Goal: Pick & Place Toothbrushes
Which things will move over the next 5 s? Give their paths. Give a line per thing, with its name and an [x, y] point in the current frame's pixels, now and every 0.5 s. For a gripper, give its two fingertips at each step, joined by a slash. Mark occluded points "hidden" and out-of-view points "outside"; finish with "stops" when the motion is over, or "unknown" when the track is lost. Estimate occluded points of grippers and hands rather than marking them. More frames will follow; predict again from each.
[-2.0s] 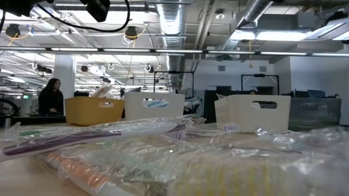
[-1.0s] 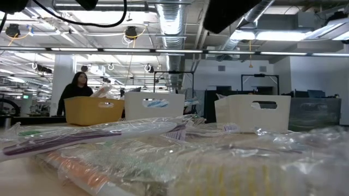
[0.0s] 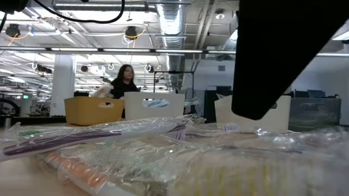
wrapped orange toothbrush: [245, 145] [245, 145] [245, 145] [245, 145] [245, 145] [245, 146] [245, 148] [257, 146] [266, 76] hidden hidden
wrapped purple and white toothbrush: [92, 137] [92, 137] [92, 137] [91, 137] [90, 137] [86, 137] [82, 137] [83, 137] [83, 89] [86, 102] [89, 133]
robot's right gripper: [238, 101]/[245, 106] [236, 100]/[245, 106] [232, 98]/[246, 106] [237, 95]/[252, 104] outside/[270, 166] [212, 176]/[232, 156] [192, 162]/[203, 155] [207, 151]/[208, 151] [213, 77]/[213, 77] [220, 12]/[220, 12] outside

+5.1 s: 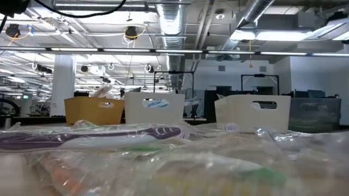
wrapped orange toothbrush: hidden hidden hidden hidden hidden hidden hidden hidden hidden [103, 11] [104, 25]

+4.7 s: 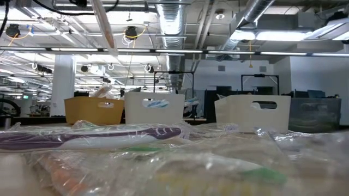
wrapped orange toothbrush: [103, 20] [106, 28] [103, 53] [100, 58] [98, 67] [96, 76] [94, 79] [94, 80] [94, 81] [93, 83] [93, 85]
robot's left gripper: outside [113, 19]/[113, 19] [111, 53]/[111, 53] [106, 57]/[106, 57] [103, 72]/[103, 72] [103, 78]/[103, 79] [101, 81]/[100, 82] [99, 85]/[98, 85] stops
robot's right gripper: outside outside outside [272, 15]/[272, 20] [259, 15]/[257, 20] [265, 20]/[261, 24] [267, 18]/[262, 22] stops

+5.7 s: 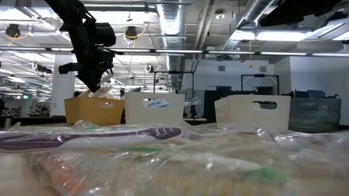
wrapped orange toothbrush: [93, 89] [96, 98] stops
robot's left gripper: [98, 94]/[96, 94] [100, 90]/[94, 92] [101, 90]/[94, 92] [104, 85]/[97, 87] [106, 79]/[99, 81] [112, 75]/[106, 78] [115, 74]/[109, 75] [117, 58]/[108, 55] [88, 52]/[74, 43] [60, 72]/[35, 62] [36, 61]/outside
robot's right gripper: [266, 20]/[261, 23] [266, 21]/[261, 25] [268, 26]/[263, 30] [267, 22]/[262, 27] [264, 13]/[260, 19] [264, 14]/[260, 20] [265, 16]/[261, 22] [277, 4]/[268, 15] outside outside/[250, 14] [288, 63]/[276, 80]

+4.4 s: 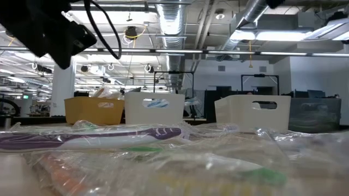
wrapped purple and white toothbrush: [264, 154] [264, 154] [264, 154] [264, 154] [264, 154] [264, 154] [264, 154] [260, 154] [264, 88] [268, 25] [250, 23]
robot's left gripper: [66, 66]/[44, 55] [43, 72]/[8, 61] [55, 6]/outside outside outside [50, 4]/outside [35, 58]/outside [45, 57]/[8, 47] [47, 47]/[9, 39] [53, 50]/[19, 43] [51, 53]/[17, 46]
robot's right gripper: outside [285, 57]/[274, 72] [250, 113]/[245, 120] [234, 118]/[235, 121] [238, 133]/[241, 135] [247, 163]/[250, 162] [236, 179]/[239, 176] [234, 173]/[234, 173] [235, 90]/[235, 90] [235, 26]/[235, 26] [246, 25]/[246, 25]

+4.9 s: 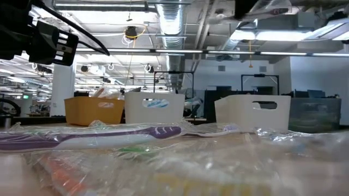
wrapped purple and white toothbrush: [251, 15] [248, 58] [249, 85] [250, 106] [251, 111] stops
robot's left gripper: [51, 53]/[17, 46] [52, 48]/[18, 40] [46, 47]/[8, 37] [46, 47]/[8, 37] [46, 47]/[8, 37] [48, 48]/[11, 38] [48, 48]/[11, 39] [47, 52]/[11, 44] [59, 56]/[28, 50] stops
robot's right gripper: [237, 19]/[237, 19] [248, 57]/[248, 57] [242, 90]/[242, 90] [247, 111]/[248, 111] [246, 102]/[251, 101] [247, 75]/[251, 76] [283, 56]/[288, 60] [293, 80]/[315, 89] [298, 119]/[322, 122] [329, 122]/[342, 123] [305, 121]/[321, 123]

